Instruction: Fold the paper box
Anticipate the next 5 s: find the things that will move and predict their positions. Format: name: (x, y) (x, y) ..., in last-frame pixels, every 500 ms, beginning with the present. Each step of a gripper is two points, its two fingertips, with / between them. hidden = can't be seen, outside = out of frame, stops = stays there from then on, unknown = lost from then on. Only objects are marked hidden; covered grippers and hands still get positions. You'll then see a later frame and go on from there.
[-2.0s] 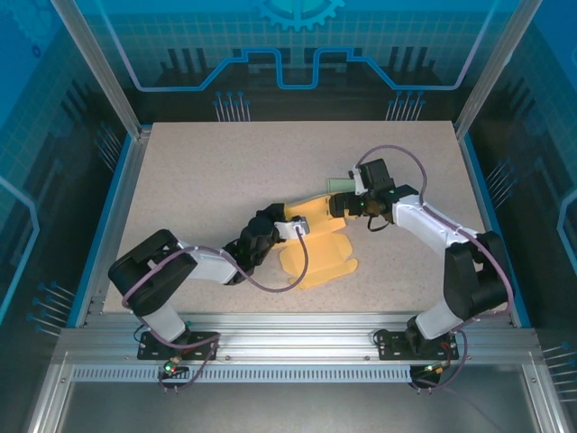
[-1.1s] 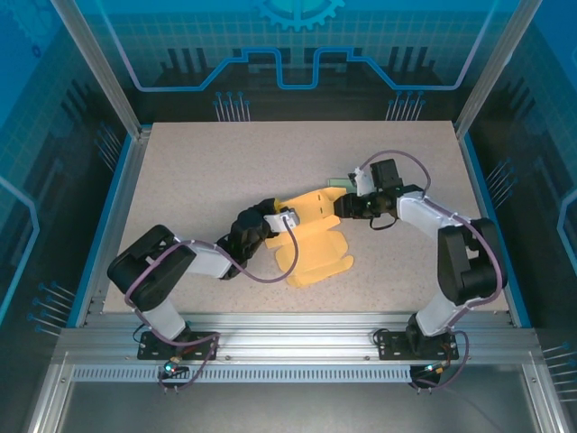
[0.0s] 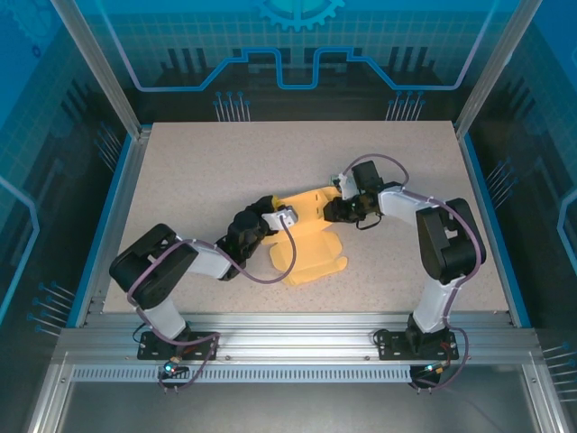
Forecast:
yellow paper box: (305, 235) (312, 235) (318, 237) (320, 240) (321, 243) (319, 241) (316, 241) stops
robot's left gripper: (276, 197)/(278, 201) (280, 200)/(282, 204) (283, 202)/(285, 205) (296, 216)/(297, 218) (301, 211)/(300, 212) (301, 209)/(300, 210) (298, 207)/(298, 209) stops
robot's right gripper: (324, 217)/(330, 217) (320, 214)/(326, 215) (352, 189)/(361, 190) (362, 192)/(368, 194) (350, 198)/(355, 199) (343, 199)/(349, 201) (341, 210)/(350, 215) (340, 206)/(351, 211) (336, 218)/(345, 221) (333, 224)/(340, 225) (328, 223)/(335, 223)

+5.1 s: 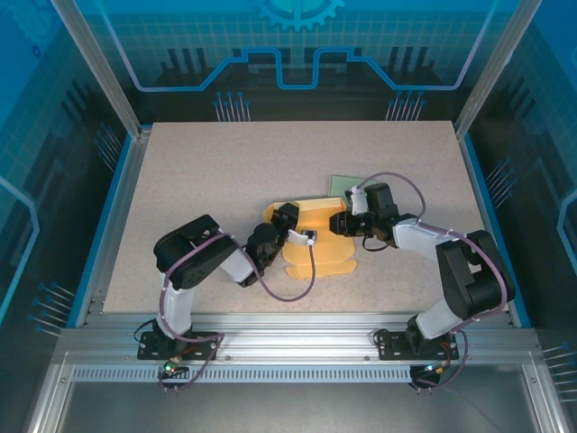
yellow paper box: (315, 237) (316, 237) (316, 237) (316, 237) (316, 236) (316, 234) (320, 232) (323, 231) (320, 231) (323, 228) (324, 237)
robot's left gripper: (296, 204)/(296, 206) (296, 204)/(296, 205) (296, 204)/(296, 205) (296, 204)/(296, 205) (297, 203)/(296, 205) (297, 203)/(296, 205) (298, 204)/(297, 205) (300, 205)/(300, 207) (301, 204)/(300, 208) (295, 179)/(310, 199) (208, 182)/(245, 182)
robot's right gripper: (329, 224)/(336, 224) (340, 235)/(351, 235) (368, 225)/(380, 227) (355, 225)/(367, 227) (342, 224)/(355, 223) (336, 216)/(348, 214) (332, 214)/(343, 212) (330, 210)/(341, 206) (335, 208)/(335, 208) (343, 204)/(343, 204) (346, 212)/(347, 212)

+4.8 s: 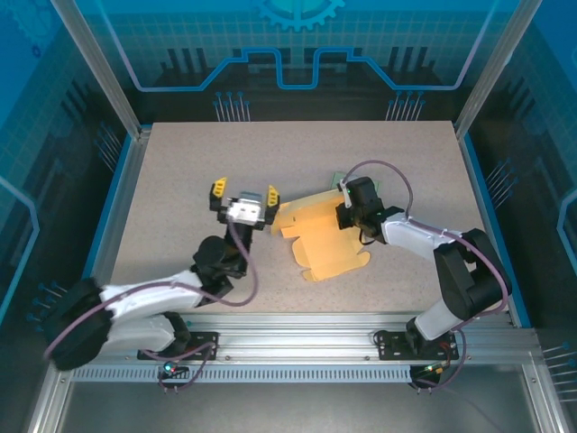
robot's left gripper: (228, 179)/(268, 186) (223, 213)/(256, 212) (245, 216)/(277, 213) (244, 222)/(275, 218) (254, 218)/(285, 216) (250, 223)/(280, 217) (258, 215)/(286, 207) (236, 221)/(261, 208) (260, 253)/(287, 244) (281, 251)/(309, 243) (279, 251)/(306, 241)
robot's right gripper: (344, 208)/(344, 208) (348, 216)/(348, 216) (340, 219)/(341, 218) (340, 218)/(340, 218) (342, 218)/(343, 218) (340, 219)/(341, 219) stops

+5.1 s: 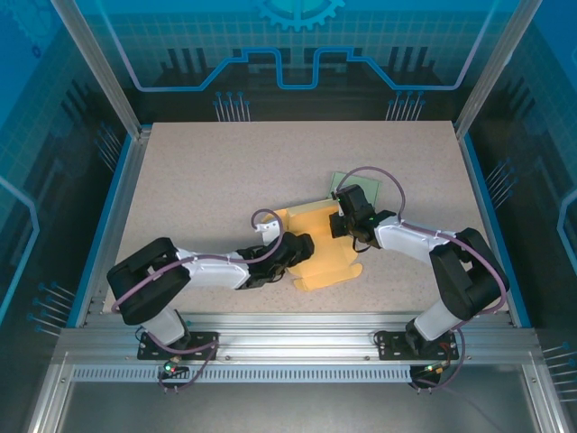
robot's left gripper: (278, 250)/(305, 241) (287, 231)/(315, 225) (291, 230)/(319, 226) (279, 236)/(305, 232) (229, 223)/(256, 214) (226, 228)/(252, 221) (251, 225)/(277, 223) (262, 230)/(289, 231) (266, 232)/(293, 233) (270, 231)/(297, 234) (273, 224)/(300, 230)

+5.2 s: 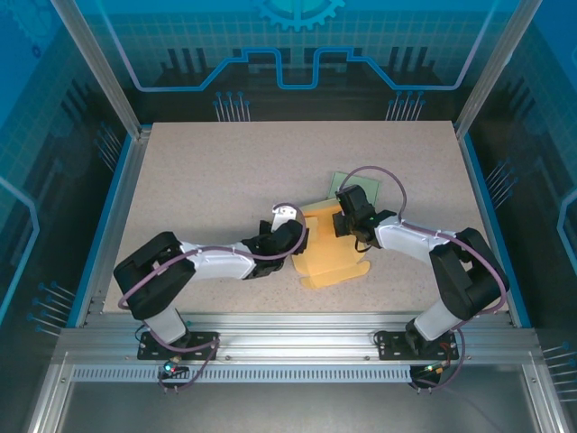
yellow paper box: (328, 244) (331, 245) (329, 246) (321, 246) (319, 246) (319, 246) (320, 246) (318, 245) (316, 245) (312, 247) (315, 251)
robot's left gripper: (274, 224)/(300, 229) (275, 226)/(304, 233) (278, 228)/(307, 235) (276, 230)/(306, 237) (245, 225)/(273, 224) (246, 235)/(274, 237) (260, 236)/(288, 240) (271, 225)/(292, 229) (282, 221)/(283, 222) (274, 226)/(275, 226) (274, 232)/(276, 232)
robot's right gripper: (343, 218)/(344, 218) (342, 219)/(343, 218) (338, 220)/(339, 220) (336, 221)/(337, 221) (336, 221)/(337, 221) (336, 221)/(337, 221) (336, 221)/(337, 221) (336, 221)/(336, 221) (334, 221)/(335, 221) (326, 221)/(327, 221) (329, 222)/(332, 222)

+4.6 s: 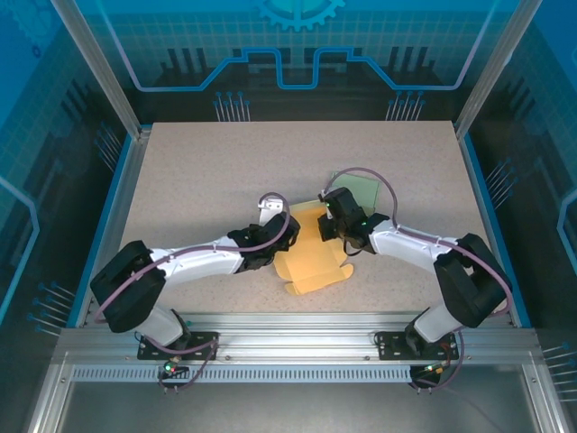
yellow paper box: (311, 247) (316, 253) (319, 264) (315, 262) (316, 264) (319, 267) (318, 268) (317, 266) (317, 263) (315, 260) (314, 259)
robot's left gripper: (273, 227)/(275, 227) (275, 234)/(277, 234) (282, 244)/(284, 245) (278, 245)/(280, 245) (272, 242)/(277, 242) (254, 238)/(267, 236) (243, 233)/(258, 230) (264, 247)/(281, 241) (279, 240)/(291, 236) (279, 241)/(287, 240) (280, 227)/(284, 227)
robot's right gripper: (326, 220)/(327, 220) (331, 224)/(334, 223) (340, 241)/(344, 240) (333, 241)/(338, 240) (329, 239)/(333, 237) (339, 242)/(341, 241) (338, 243)/(339, 242) (335, 243)/(336, 242) (333, 244)/(334, 243) (330, 246)/(331, 245) (333, 257)/(340, 254)

